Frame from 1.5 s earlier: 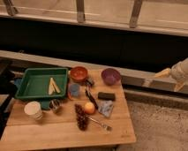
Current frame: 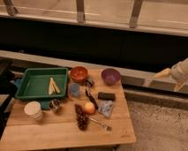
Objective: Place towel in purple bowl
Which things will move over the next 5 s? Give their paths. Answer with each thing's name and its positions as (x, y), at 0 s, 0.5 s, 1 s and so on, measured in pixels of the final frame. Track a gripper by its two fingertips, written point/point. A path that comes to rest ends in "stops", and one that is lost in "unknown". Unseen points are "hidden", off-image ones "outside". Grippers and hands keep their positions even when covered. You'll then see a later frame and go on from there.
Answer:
robot's right gripper: (157, 79)/(177, 90) (155, 79)/(175, 90) (141, 79)/(160, 90) (116, 84)/(134, 92) (106, 86)/(125, 93) (100, 89)/(118, 95) (96, 93)/(114, 99) (106, 98)/(123, 106) (105, 98)/(123, 106) (103, 103)/(120, 110) (99, 109)/(113, 114)

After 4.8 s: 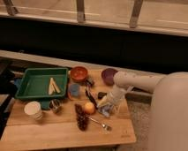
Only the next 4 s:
blue-gray towel: (106, 108) (108, 105) (109, 102) (115, 91) (117, 80) (117, 75) (115, 75) (111, 74) (109, 74)
robot's right gripper: (101, 106)/(117, 112) (102, 110)/(108, 112) (109, 104)/(110, 105) (115, 93)/(116, 94) (119, 80)/(120, 81) (118, 77)/(119, 78) (117, 74)/(118, 75) (107, 71)/(115, 76) (105, 69)/(115, 78)

